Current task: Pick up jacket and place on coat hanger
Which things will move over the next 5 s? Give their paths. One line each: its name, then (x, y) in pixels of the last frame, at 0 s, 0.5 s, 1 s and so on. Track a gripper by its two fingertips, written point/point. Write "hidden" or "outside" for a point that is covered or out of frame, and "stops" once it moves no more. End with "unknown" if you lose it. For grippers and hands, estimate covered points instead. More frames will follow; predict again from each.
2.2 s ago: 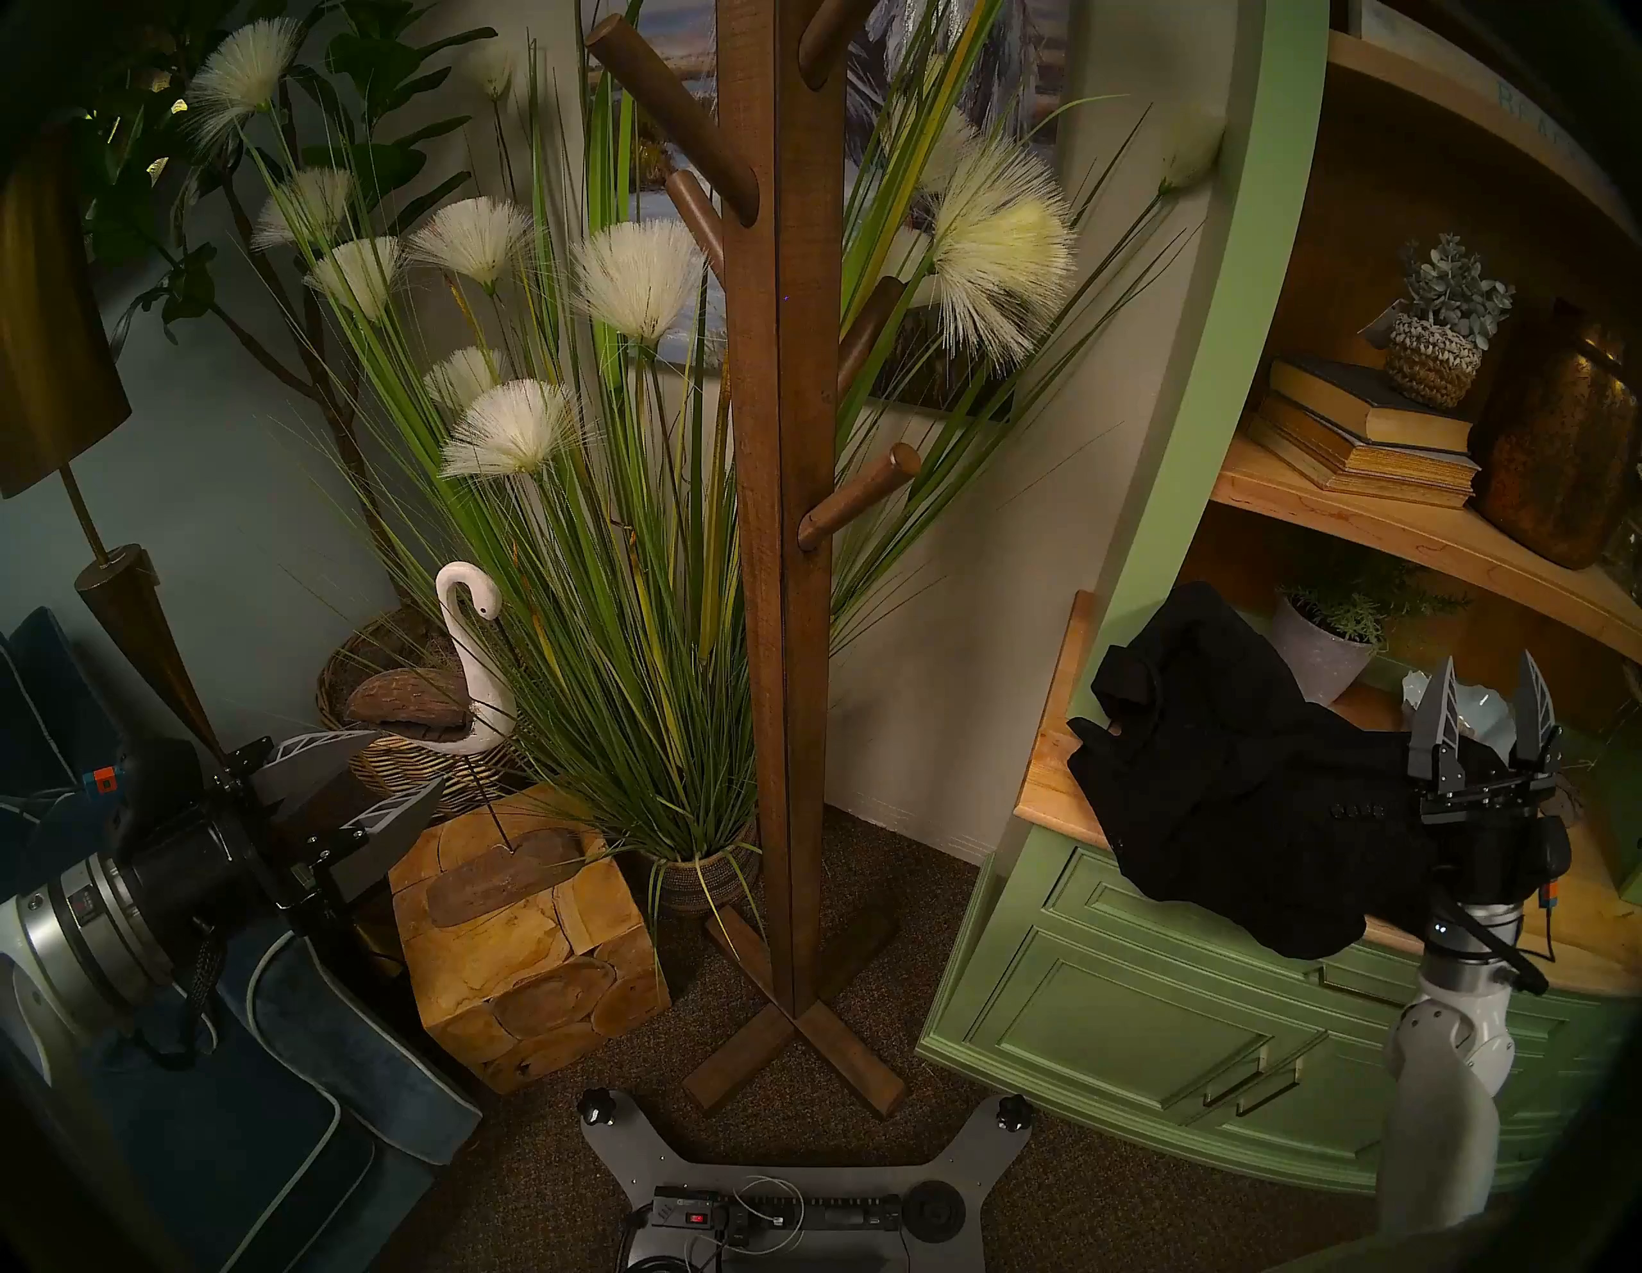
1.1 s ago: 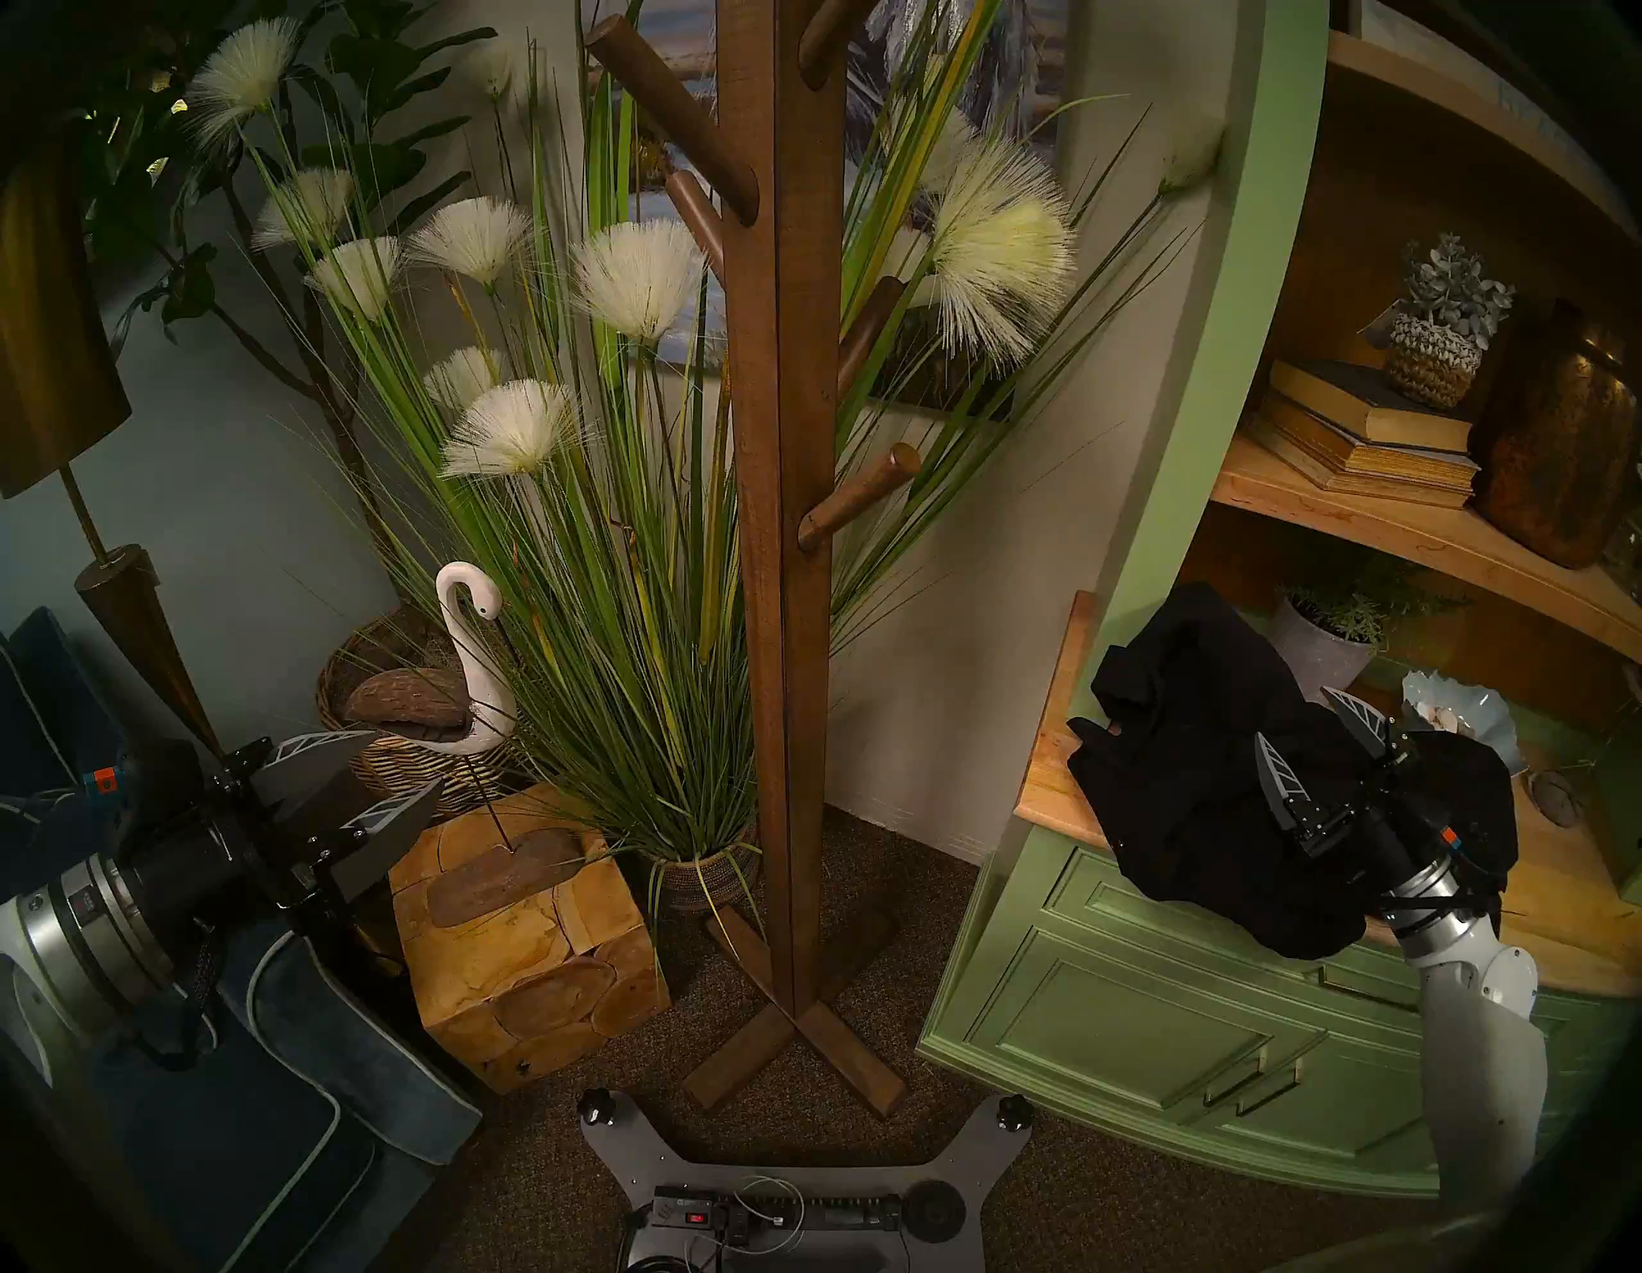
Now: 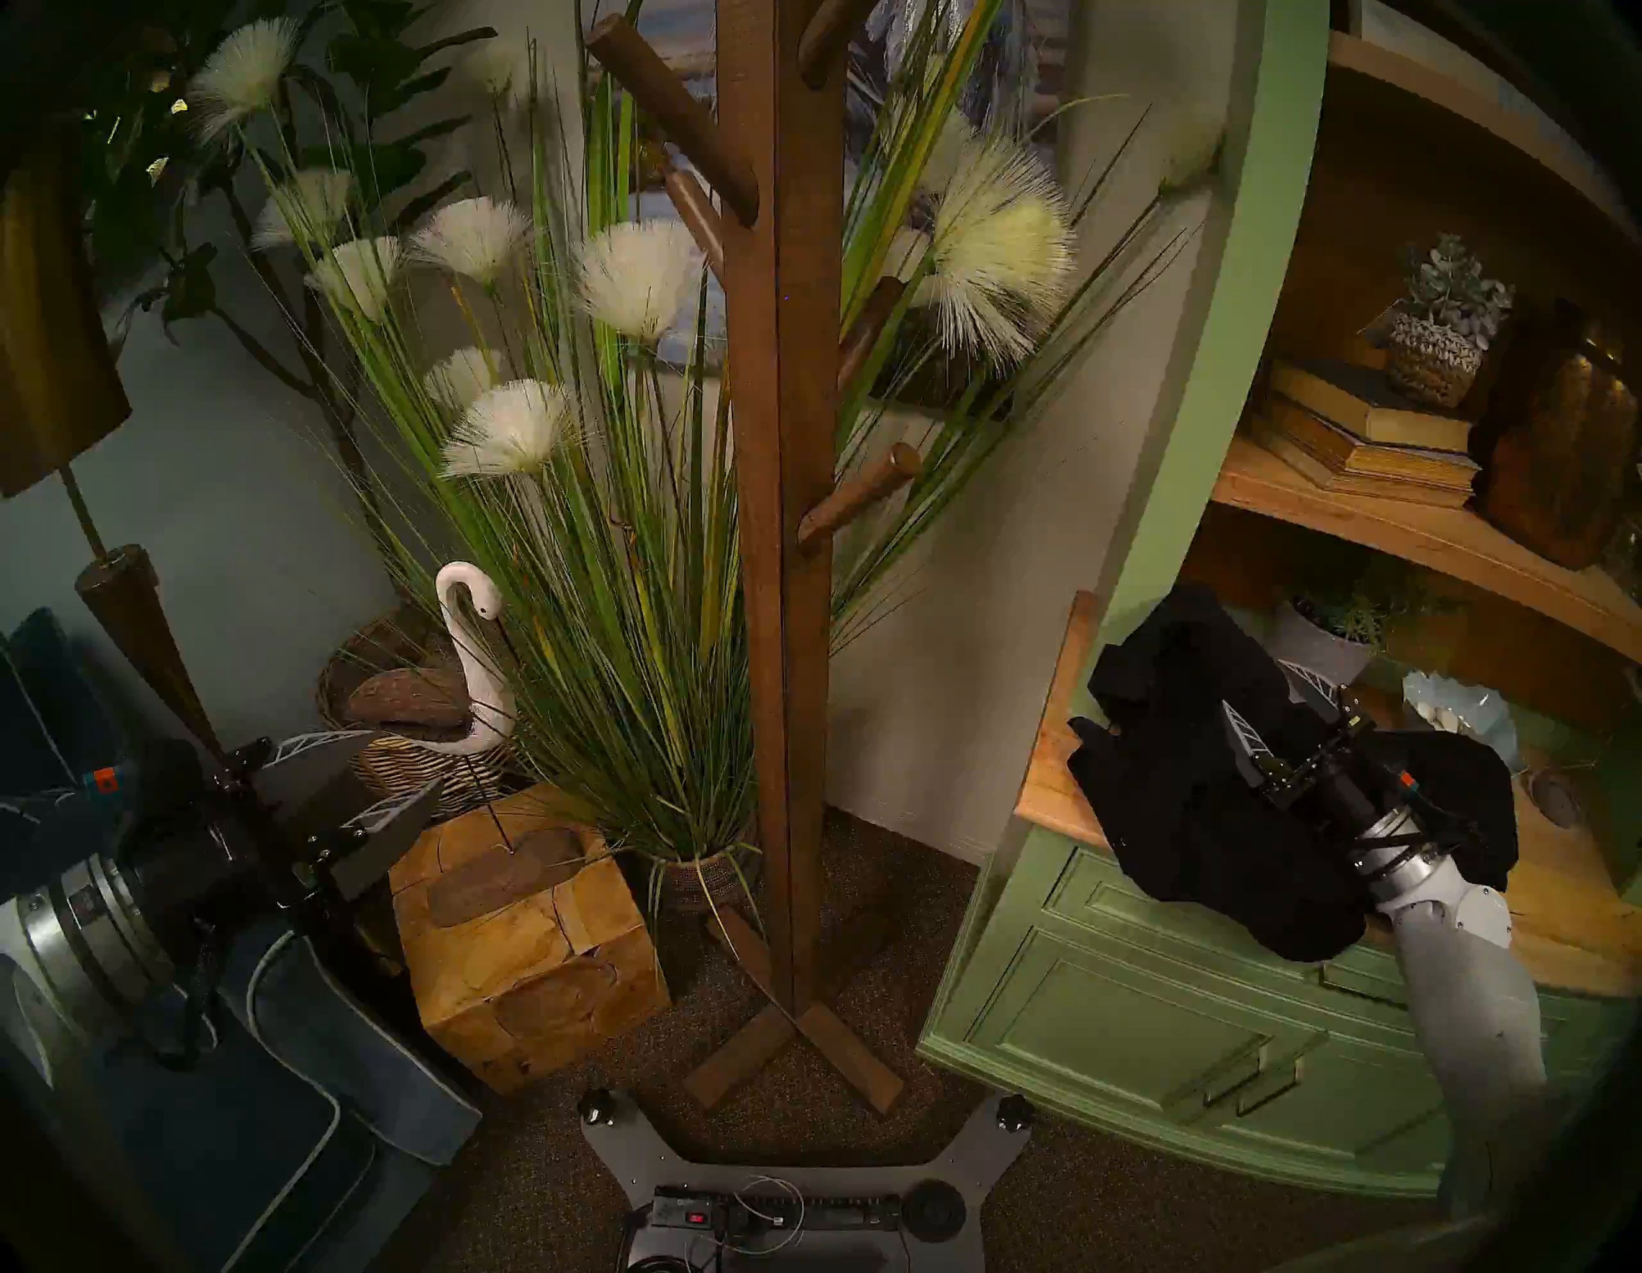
black jacket: (1265, 778) (1265, 779) (1270, 772) (1283, 751) (1293, 711) (1287, 679) (1275, 651) (1274, 679) (1279, 763) (1274, 795) (1274, 823)
robot's right gripper: (1312, 696)/(1259, 736) (1290, 712)/(1239, 753) (1328, 682)/(1327, 683) (1347, 618)/(1345, 619) (1358, 548)/(1356, 549) (1356, 486)/(1354, 486) (1355, 426)/(1353, 426) (1423, 454)/(1421, 455) (1440, 638)/(1438, 639) (1418, 664)/(1416, 665) (1383, 745)/(1382, 746)

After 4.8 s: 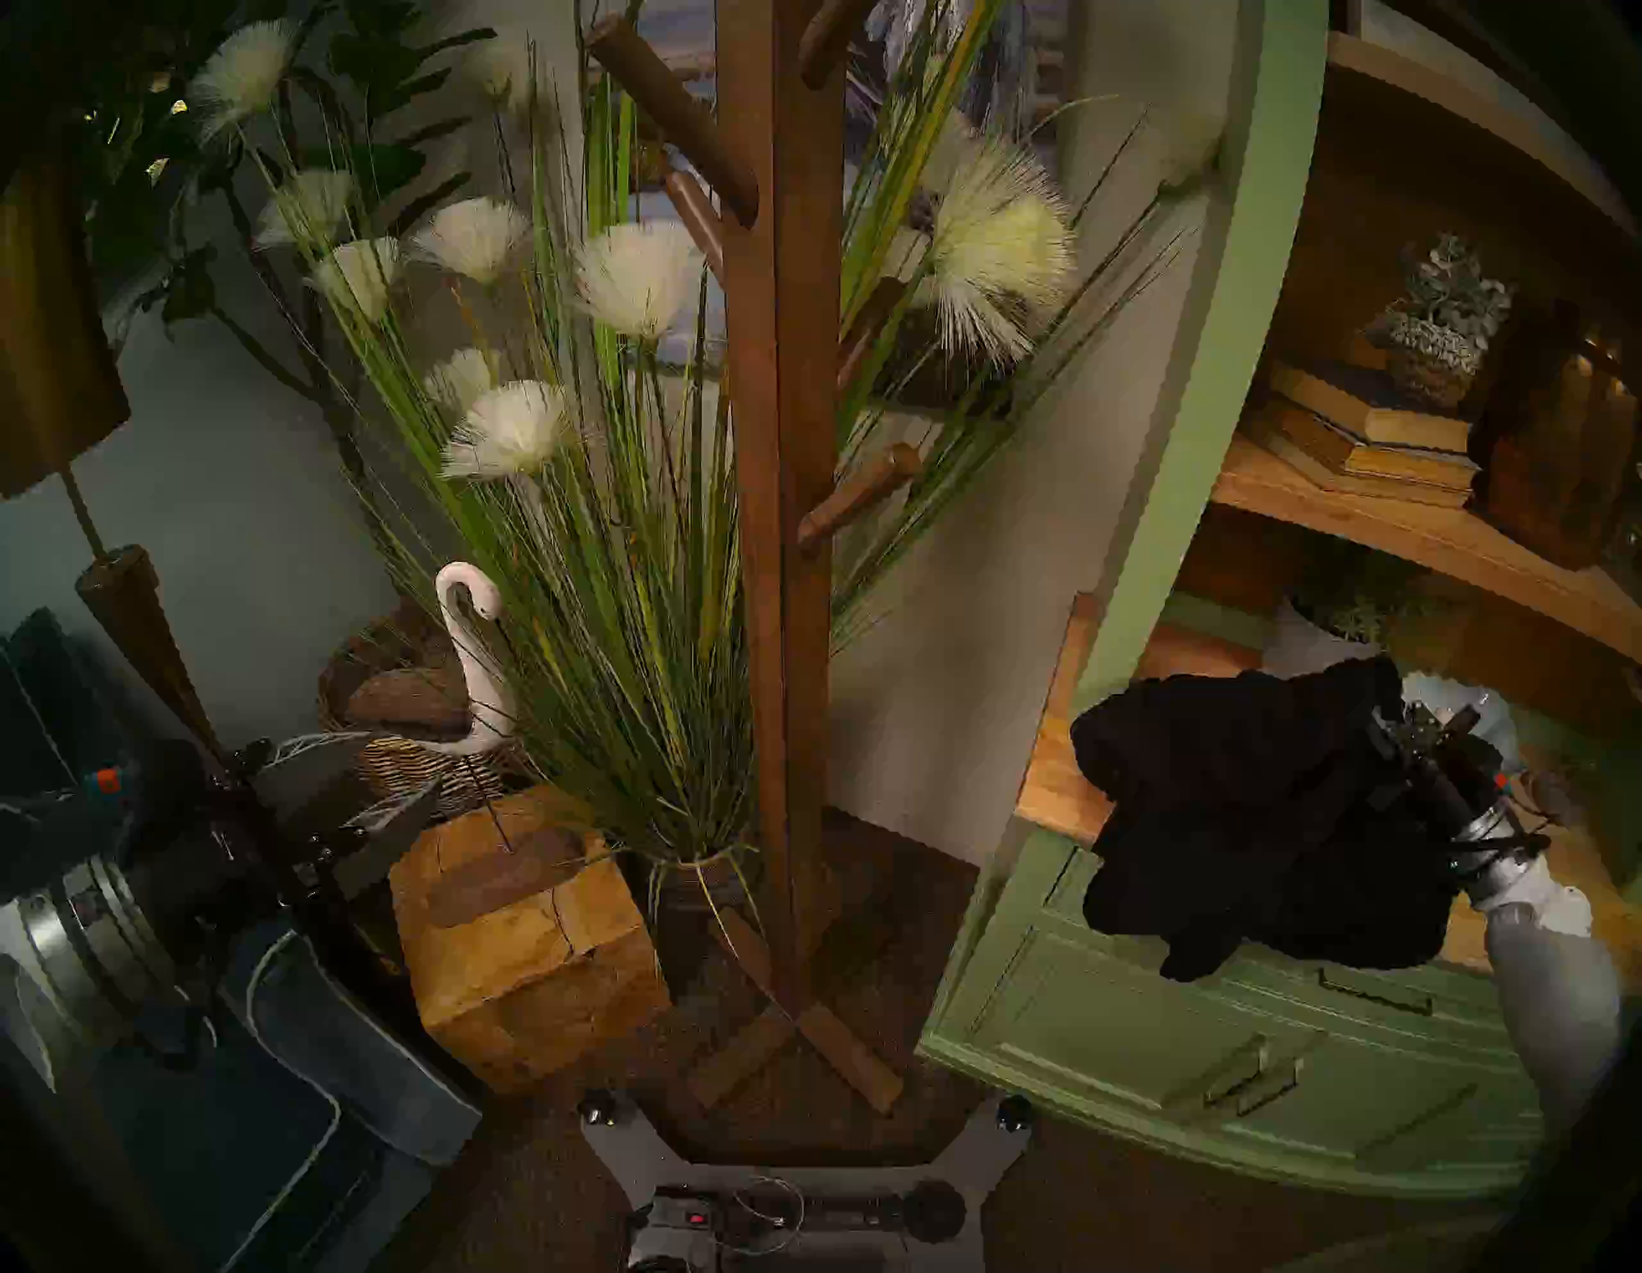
robot's right gripper: (1390, 713)/(1388, 714) (1421, 725)/(1375, 770) (1418, 701)/(1370, 763) (1425, 742)/(1384, 809) (1418, 748)/(1376, 815) (1420, 790)/(1379, 856) (1408, 776)/(1365, 843) (1408, 766)/(1365, 834) (1380, 770)/(1343, 843) (1363, 781)/(1331, 855) (1336, 720)/(1306, 795)

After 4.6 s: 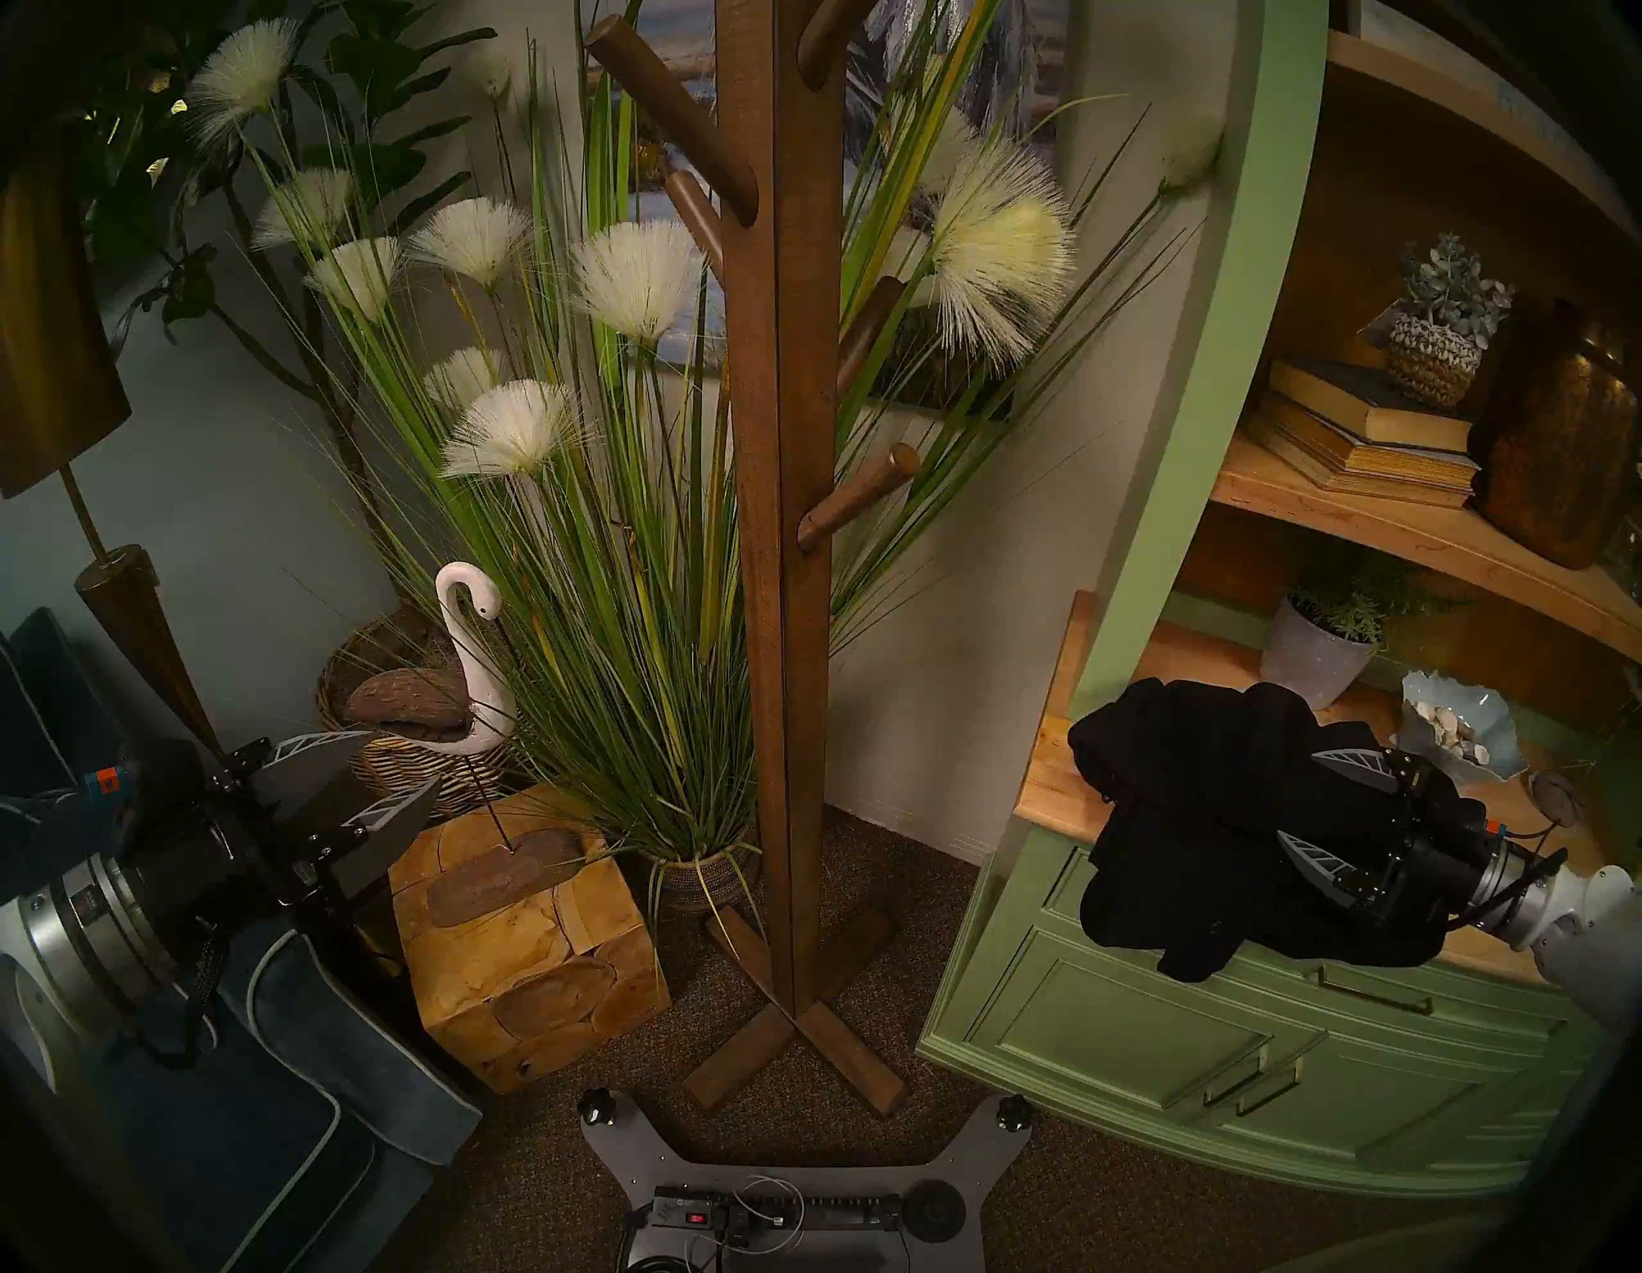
black jacket: (1273, 826) (1273, 826) (1271, 827) (1270, 829) (1270, 829) (1270, 829) (1270, 829) (1268, 827) (1262, 821) (1244, 804) (1199, 769)
robot's right gripper: (1359, 781)/(1329, 855) (1336, 707)/(1304, 782) (1353, 778)/(1322, 848) (1307, 753)/(1273, 827) (1312, 762)/(1274, 837) (1295, 732)/(1250, 803) (1300, 753)/(1255, 812) (1300, 764)/(1297, 766) (1288, 719)/(1285, 721) (1261, 667)/(1258, 669) (1211, 594)/(1208, 596)

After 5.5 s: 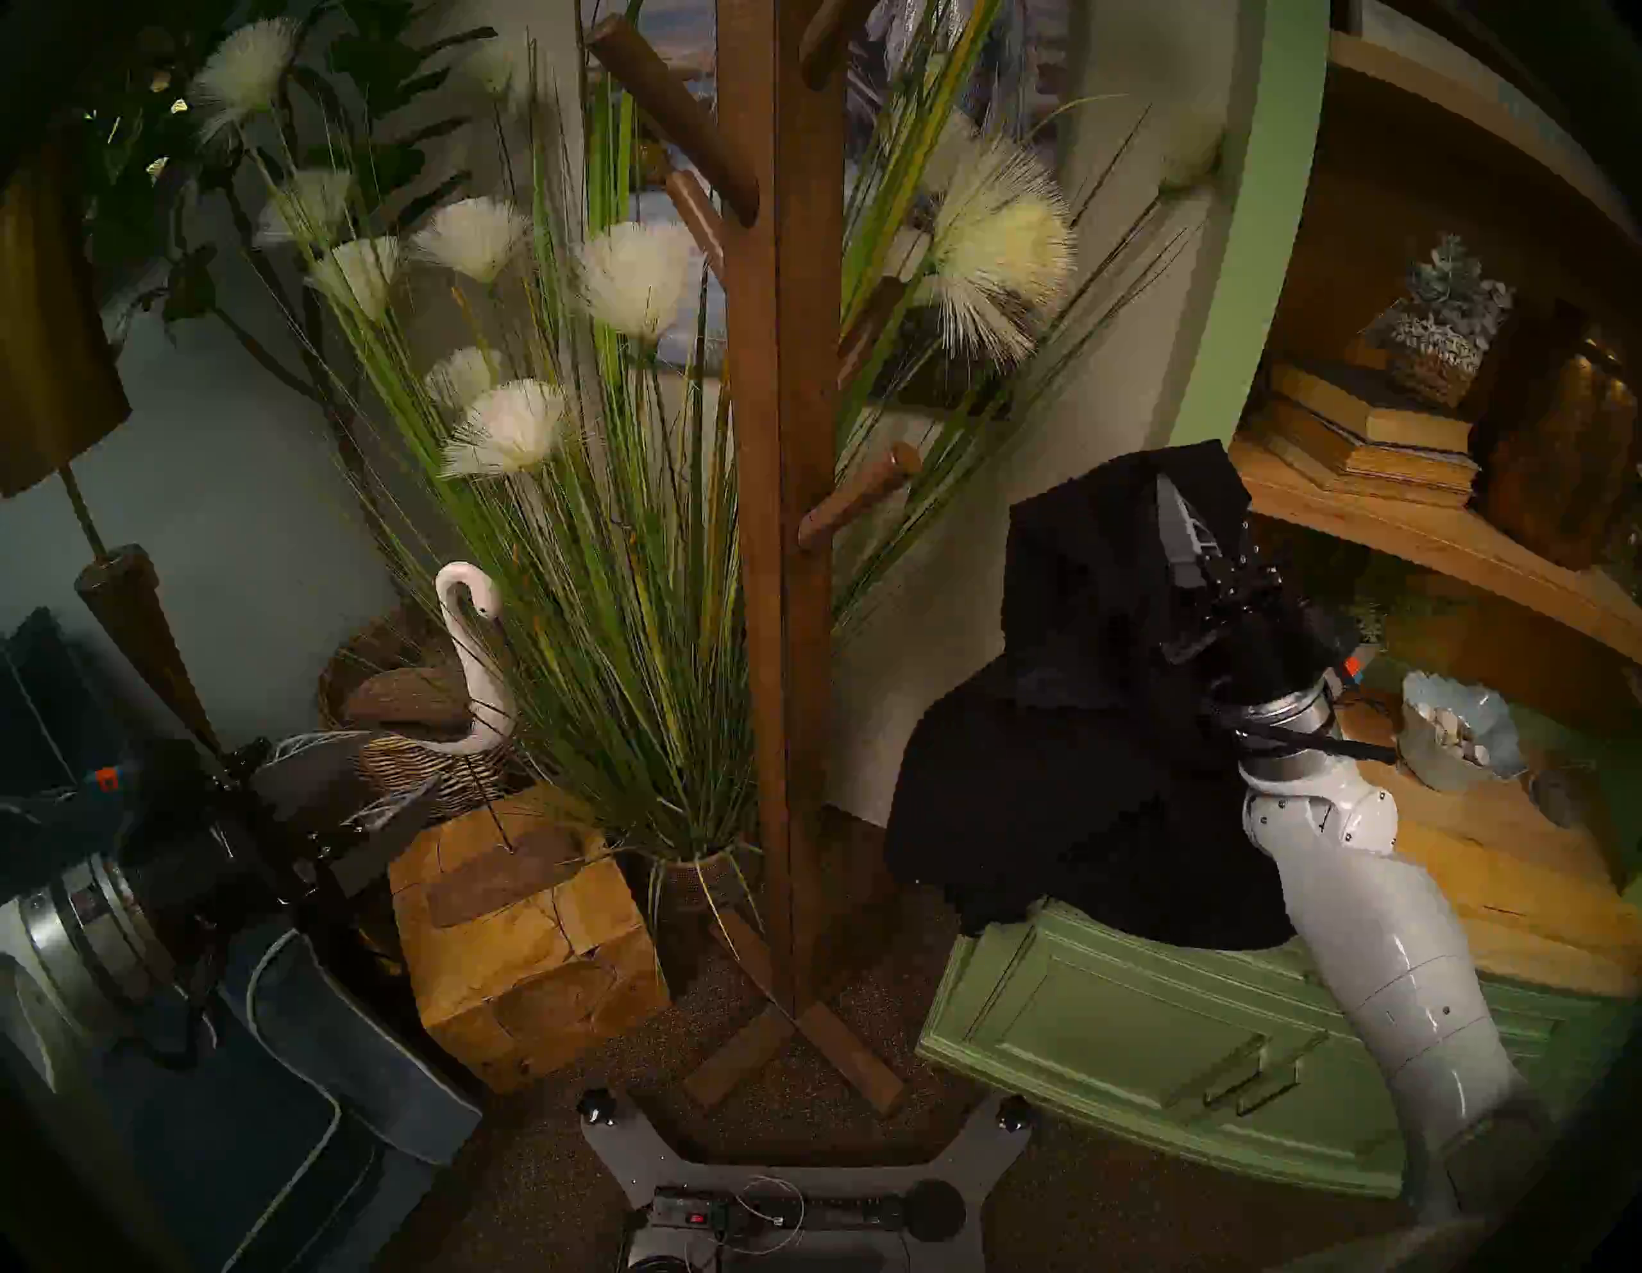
black jacket: (1124, 726) (1072, 701) (1019, 675) (967, 649) (963, 673) (959, 697) (944, 711) (912, 711) (880, 711) stops
robot's right gripper: (1197, 520)/(1194, 522) (1178, 441)/(1174, 443) (1104, 397)/(1100, 400) (1051, 423)/(1047, 427) (1047, 482)/(1043, 486) (1032, 530)/(1028, 533) (1041, 524)/(1037, 528) (1020, 509)/(1016, 513) (904, 513)/(899, 517) (915, 563)/(911, 567) (942, 496)/(937, 500)

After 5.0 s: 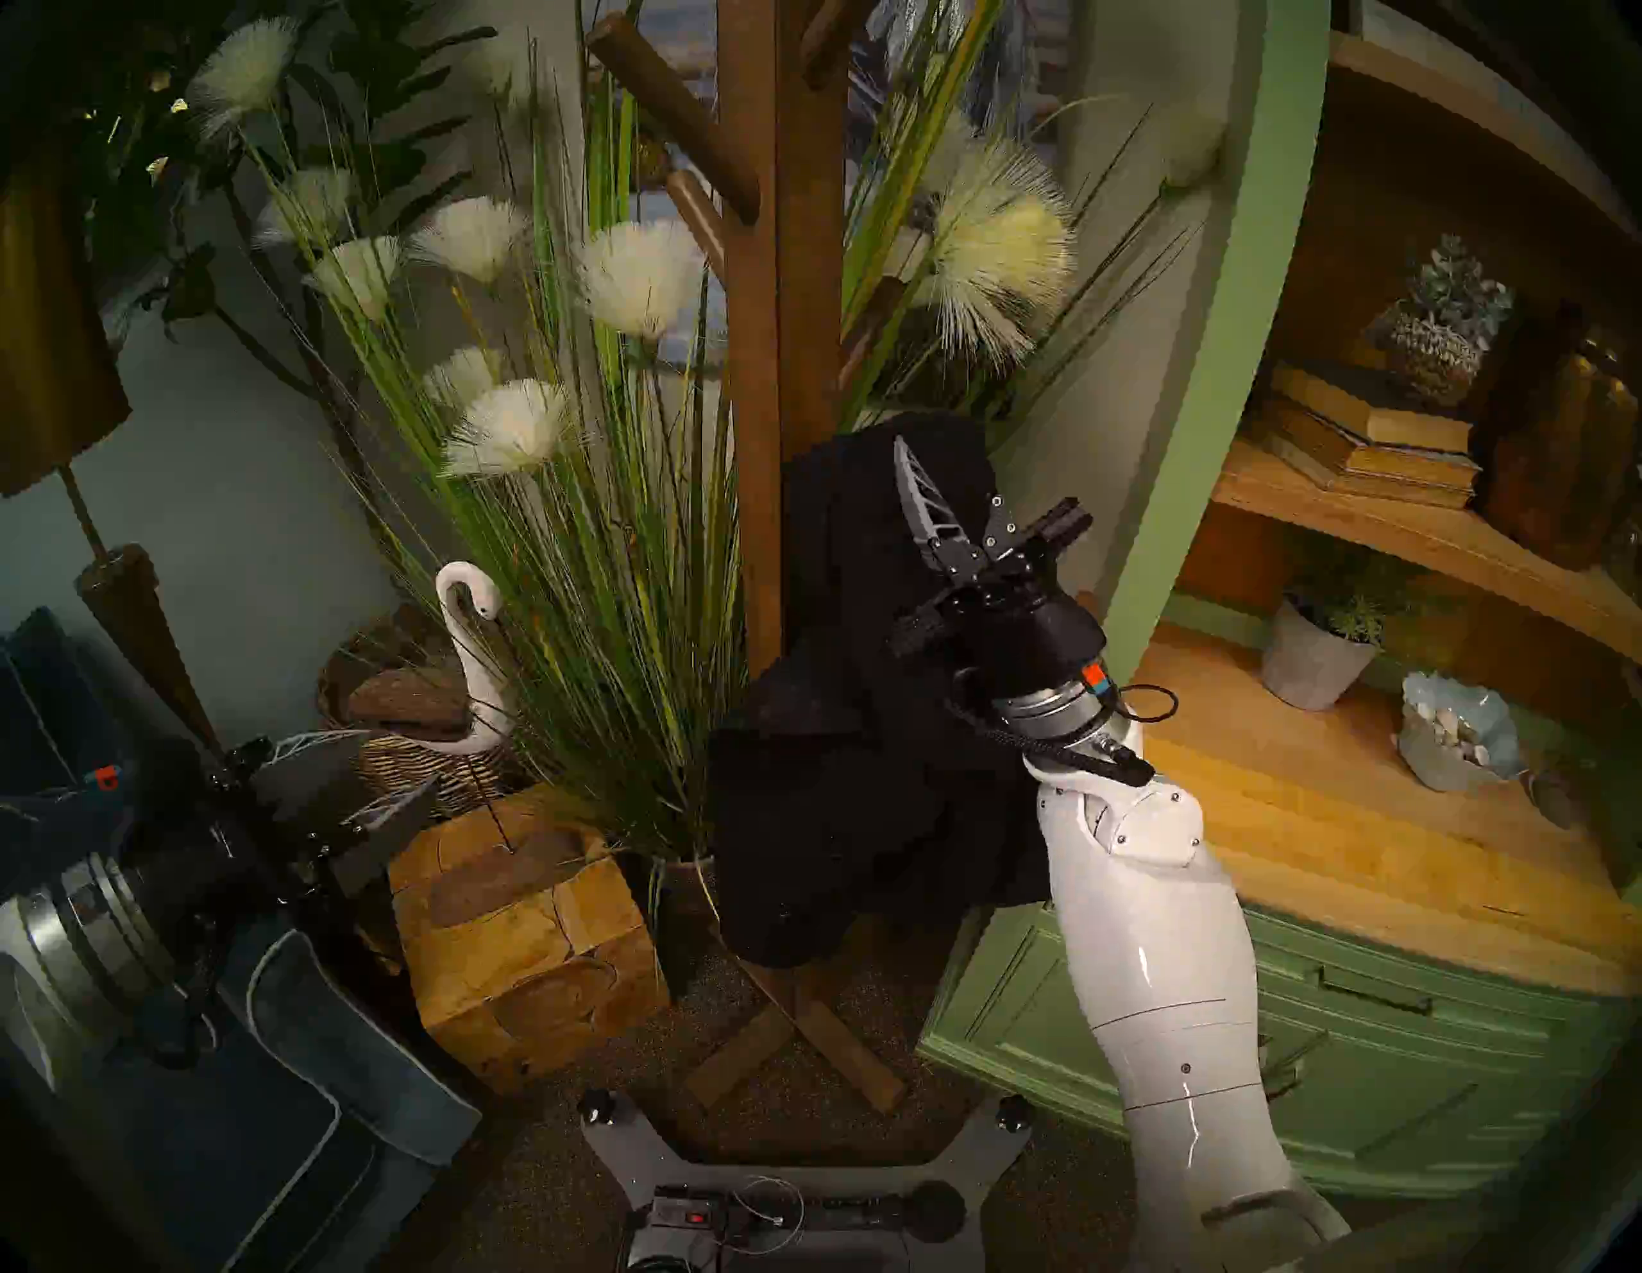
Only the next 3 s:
black jacket: (880, 698) (876, 715) (883, 731) stops
robot's right gripper: (942, 496)/(937, 500) (894, 522)/(890, 526) (940, 576)/(932, 582) (1059, 596)/(969, 659) (1272, 633)/(1170, 661) (1478, 765)/(1396, 750) (1499, 806)/(1440, 783)

